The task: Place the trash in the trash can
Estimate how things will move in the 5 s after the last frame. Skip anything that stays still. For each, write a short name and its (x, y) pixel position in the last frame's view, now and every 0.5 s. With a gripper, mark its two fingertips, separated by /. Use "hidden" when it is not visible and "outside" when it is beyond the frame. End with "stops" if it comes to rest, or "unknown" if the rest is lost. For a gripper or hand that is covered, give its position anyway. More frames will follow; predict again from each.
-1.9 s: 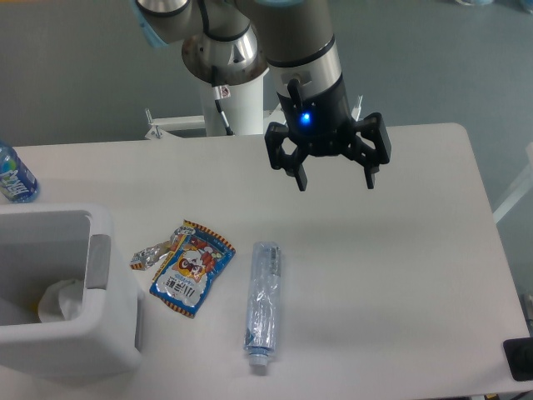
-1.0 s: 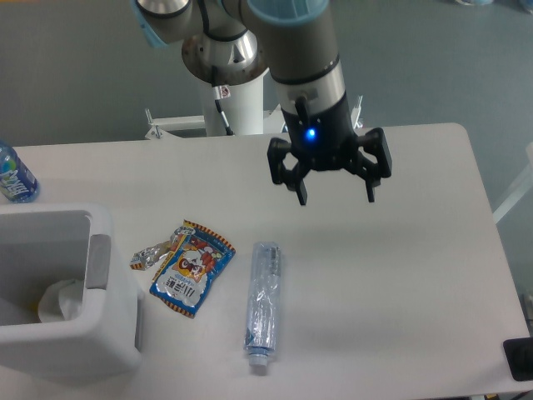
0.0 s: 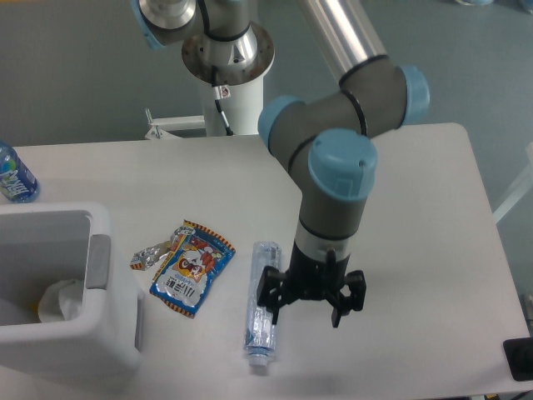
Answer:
clear plastic bottle: (263, 302) (263, 302) (263, 302) (263, 302) (263, 302) (263, 302) (263, 302) (263, 302) (268, 300) (298, 289) (264, 279)
gripper: (331, 323)/(275, 320) (332, 350)/(279, 350) (301, 365)/(251, 362) (291, 368)/(242, 365) (278, 368)/(230, 365) (278, 368)/(237, 365) (274, 367)/(242, 365) (270, 366)/(252, 365) (272, 369)/(257, 368) (318, 355)/(298, 355) (313, 337)/(288, 340)

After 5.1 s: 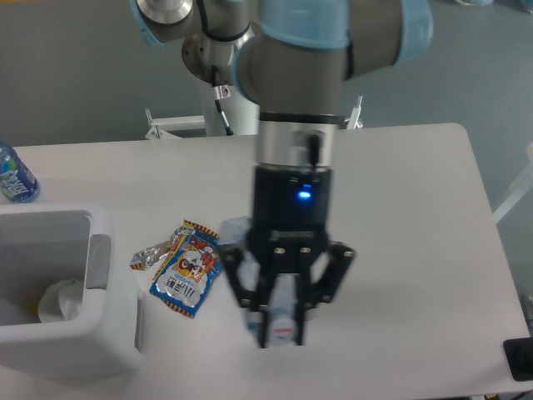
clear plastic bottle: (259, 277) (125, 271) (46, 260) (29, 257) (18, 256) (50, 273) (40, 279) (35, 282) stops
gripper: (296, 337)/(271, 339) (131, 334)/(101, 331) (18, 322)/outside outside outside outside (108, 317)/(18, 302) (282, 274)/(210, 273) (282, 243)/(230, 234) (254, 247)/(210, 231) (222, 263)/(182, 245)

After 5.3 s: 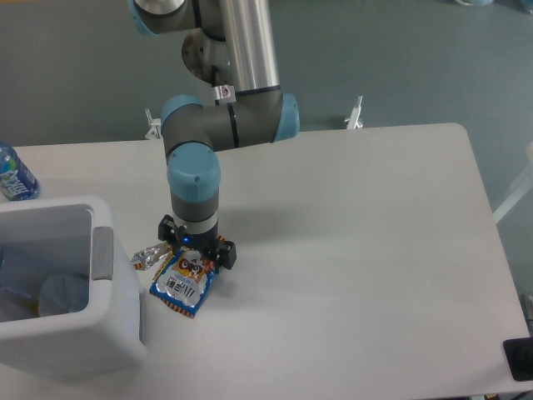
blue snack wrapper: (189, 267) (189, 267) (189, 267) (187, 269) (188, 269) (190, 269) (191, 270) (192, 270) (198, 281) (212, 303) (202, 303)
gripper: (218, 269)/(179, 252) (220, 274)/(182, 257) (221, 275)/(183, 258) (219, 277)/(181, 261) (221, 277)/(183, 261) (221, 277)/(187, 262) (217, 277)/(191, 266) (213, 275)/(196, 268) (205, 271)/(202, 270) (221, 284)/(218, 283) (224, 297)/(219, 297)

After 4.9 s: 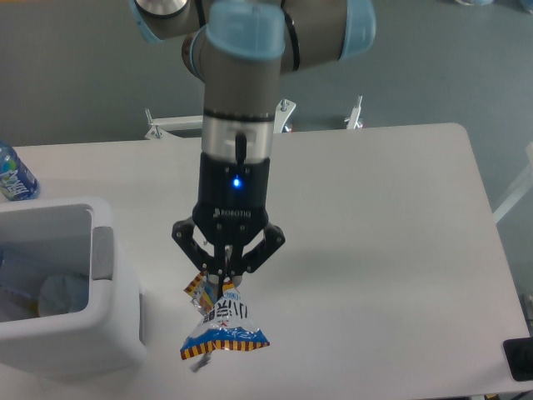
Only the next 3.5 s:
blue snack wrapper: (222, 321) (130, 242) (13, 248) (8, 273) (23, 281) (45, 281) (58, 288) (58, 288)
gripper: (227, 300)/(222, 300) (149, 221)/(144, 220) (7, 234)/(2, 232) outside (36, 281)/outside (54, 275)/outside (231, 273)/(164, 271) (335, 199)/(274, 195)

